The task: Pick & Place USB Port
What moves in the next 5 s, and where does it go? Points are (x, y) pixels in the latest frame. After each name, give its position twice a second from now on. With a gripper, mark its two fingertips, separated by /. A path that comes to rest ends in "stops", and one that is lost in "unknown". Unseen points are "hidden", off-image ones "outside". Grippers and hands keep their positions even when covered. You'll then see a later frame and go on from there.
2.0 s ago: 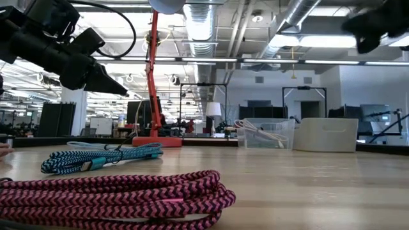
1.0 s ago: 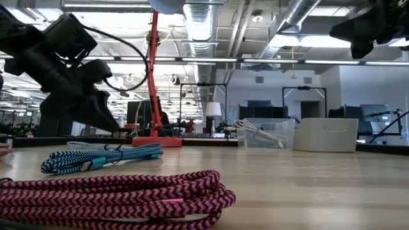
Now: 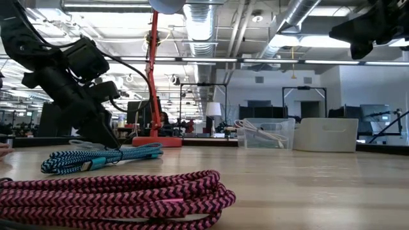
light blue coiled cable: (100, 146) (96, 146) (141, 103) (185, 77) (219, 77) (236, 87) (242, 101) (246, 106) (251, 110) (255, 117) (259, 125)
robot's left gripper: (113, 151)/(111, 152) (120, 145)/(120, 145) (161, 100)/(161, 100) (196, 63)/(196, 63) (237, 60)/(237, 60) (248, 70)/(248, 70) (262, 84)/(262, 84) (262, 93)/(262, 93) (263, 97)/(263, 97) (267, 93)/(267, 93) (263, 116)/(264, 116)
robot's right gripper: (332, 33)/(330, 36) (332, 33)/(330, 36) (332, 34)/(330, 37) (332, 36)/(330, 39) (332, 38)/(330, 40) stops

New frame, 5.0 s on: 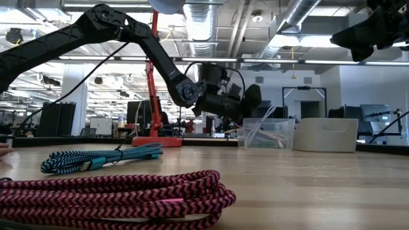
light blue coiled cable: (259, 126) (261, 133) stops
robot's left gripper: (263, 116)/(264, 116) (262, 113)/(266, 111) (261, 74)/(262, 72) (192, 54)/(192, 54) (146, 36)/(146, 36) (135, 50)/(135, 49) (114, 51)/(114, 51) (88, 64)/(88, 64) (69, 74)/(69, 73) (44, 65)/(44, 65) outside

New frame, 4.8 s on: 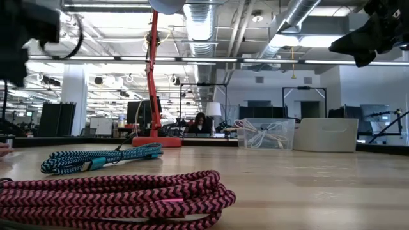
pale pink coiled cable: (3, 151) (3, 151) (3, 151) (3, 151) (3, 154) (5, 157) (20, 146) (97, 120) (165, 98) (199, 91) (224, 85)
robot's left gripper: (21, 86)/(21, 86) outside outside outside outside/(5, 151) outside (42, 138)/(42, 138) (135, 86)/(135, 86) (186, 64)/(186, 64) (219, 62)/(219, 62) (225, 53)/(225, 53)

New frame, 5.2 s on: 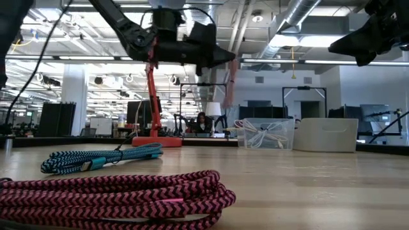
pale pink coiled cable: (231, 83) (246, 85) (251, 106) (253, 119) (251, 129) stops
robot's left gripper: (234, 56)/(235, 56) (249, 60)/(249, 60) (256, 82)/(256, 82) (256, 88)/(257, 87) (255, 77)/(258, 73) (212, 49)/(213, 45) (169, 65)/(169, 57) (146, 90)/(148, 82) (149, 84)/(151, 75) (152, 97)/(155, 89) (147, 130)/(154, 121)

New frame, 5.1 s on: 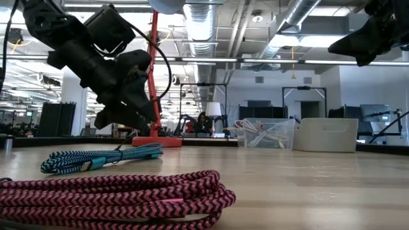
teal and black braided cable: (102, 158) (102, 158) (102, 158) (102, 158) (102, 158) (104, 158) (177, 132) (214, 99) (225, 62) (230, 47) (230, 48)
robot's left gripper: (148, 131)/(155, 122) (142, 129)/(148, 118) (126, 148)/(133, 137) (137, 155)/(145, 143) (144, 150)/(150, 139) (158, 151)/(158, 151) (206, 109)/(207, 109) (234, 70)/(234, 70) (232, 27)/(232, 27) (230, 21)/(230, 21) (230, 22)/(230, 21)
robot's right gripper: (330, 49)/(329, 51) (330, 49)/(329, 51) (330, 49)/(329, 51) (330, 49)/(329, 51) (330, 49)/(329, 51) (330, 49)/(329, 51) (330, 49)/(329, 51) (330, 49)/(329, 51) (320, 41)/(318, 46) (284, 34)/(284, 41) (255, 43)/(255, 49)

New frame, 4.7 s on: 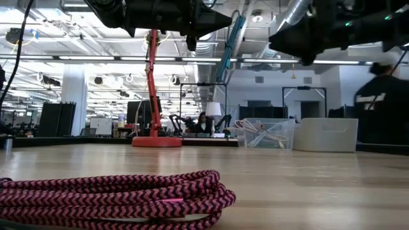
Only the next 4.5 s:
teal and black braided cable: (230, 48) (229, 49) (228, 49) (227, 49) (246, 60) (270, 75) (295, 90) (314, 103) (324, 114) hidden
robot's left gripper: (230, 21)/(230, 21) (230, 22)/(230, 22) (229, 24)/(229, 24) (229, 24)/(229, 24) (210, 24)/(210, 24) (159, 36)/(159, 36) (144, 47)/(144, 47) (144, 42)/(144, 42) (144, 40)/(144, 40) (144, 39)/(144, 39)
robot's right gripper: (269, 40)/(269, 46) (243, 43)/(243, 50) (224, 36)/(223, 42) (223, 39)/(223, 40) (227, 44)/(227, 44) (268, 72)/(268, 72) (290, 91)/(291, 91) (313, 99)/(313, 99) (321, 109)/(322, 109) (315, 102)/(319, 102)

